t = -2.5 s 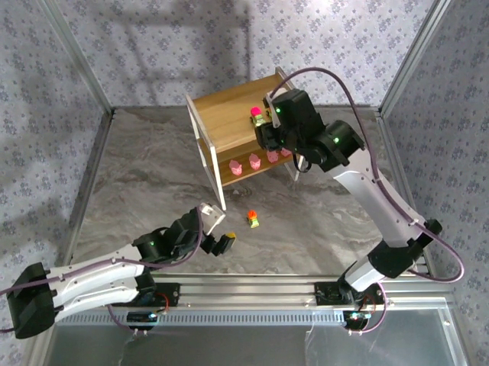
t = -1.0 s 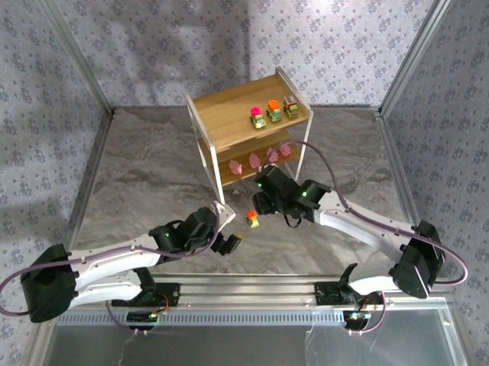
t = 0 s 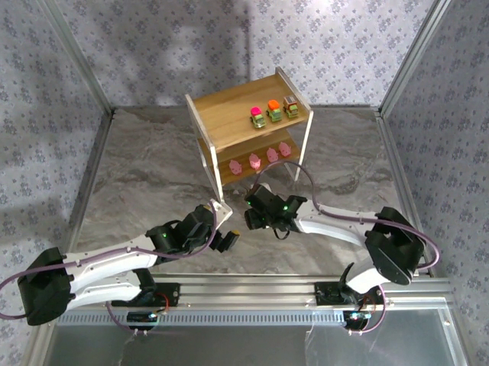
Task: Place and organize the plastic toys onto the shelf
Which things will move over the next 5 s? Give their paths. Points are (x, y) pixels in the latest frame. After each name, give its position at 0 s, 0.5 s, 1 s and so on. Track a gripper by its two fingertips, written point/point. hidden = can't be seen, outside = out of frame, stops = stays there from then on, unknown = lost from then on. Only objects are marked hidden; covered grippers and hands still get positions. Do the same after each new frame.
robot's right gripper: (251, 218)/(266, 213) (248, 221)/(263, 216) (248, 224)/(263, 219) (248, 224)/(261, 220) (251, 223)/(259, 220) (252, 223)/(258, 220) (253, 218)/(260, 216) (253, 210)/(260, 207) (251, 200)/(258, 198) (250, 184)/(258, 181) (249, 165)/(258, 162)

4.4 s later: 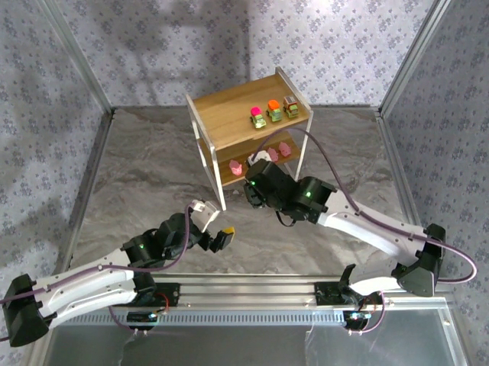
green toy truck with orange top: hidden hidden (246, 148) (239, 135) (237, 129) (238, 125) stops
robot's left gripper: (210, 209)/(232, 228) (210, 209)/(231, 227) (207, 207)/(229, 225) (201, 204)/(225, 221) (197, 203)/(222, 218) stops
robot's right gripper: (250, 187)/(258, 184) (249, 168)/(258, 165) (244, 153)/(253, 149) (237, 140)/(246, 136) (238, 133)/(247, 129) (236, 130)/(246, 127) (234, 132)/(245, 128) (233, 132)/(246, 127) (232, 132)/(246, 128) (229, 134)/(243, 129) (233, 130)/(250, 124)

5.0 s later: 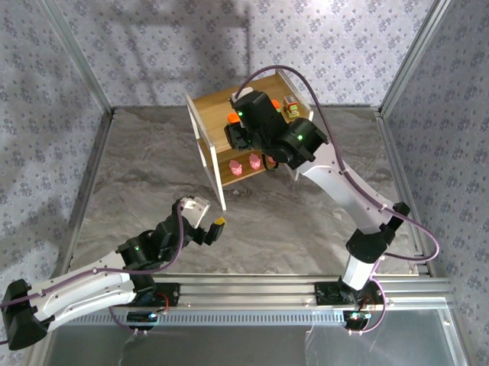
robot's left gripper: (195, 203)/(221, 218) (193, 202)/(219, 216) (186, 200)/(214, 213) (164, 200)/(194, 205) (154, 194)/(186, 197) (143, 179)/(173, 180) (140, 180)/(167, 180) (141, 175)/(167, 175) stops
robot's right gripper: (233, 130)/(249, 124) (242, 135)/(262, 128) (266, 155)/(293, 146) (292, 173)/(324, 167) (316, 177)/(347, 179) (328, 178)/(359, 184) (327, 181)/(358, 185) (323, 177)/(353, 177) (324, 174)/(352, 173) stops

